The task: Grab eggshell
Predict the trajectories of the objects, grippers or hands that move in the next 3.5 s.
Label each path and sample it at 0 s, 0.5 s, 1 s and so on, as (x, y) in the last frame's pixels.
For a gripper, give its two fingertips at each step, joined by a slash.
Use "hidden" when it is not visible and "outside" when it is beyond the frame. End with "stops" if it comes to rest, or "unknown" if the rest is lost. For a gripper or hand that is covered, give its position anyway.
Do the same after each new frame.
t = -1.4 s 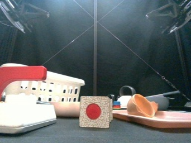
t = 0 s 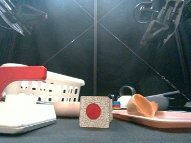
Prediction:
left gripper: (47, 16)/(30, 34) (47, 18)/(30, 36) (47, 19)/(30, 36) (47, 19)/(30, 36) (47, 19)/(30, 37) (47, 19)/(29, 37) stops
right gripper: (142, 44)/(158, 47) (144, 51)/(161, 50) (150, 56)/(170, 51) (147, 58)/(168, 53) (150, 69)/(167, 65) (153, 85)/(163, 79) (154, 94)/(158, 89) (155, 103)/(153, 98)

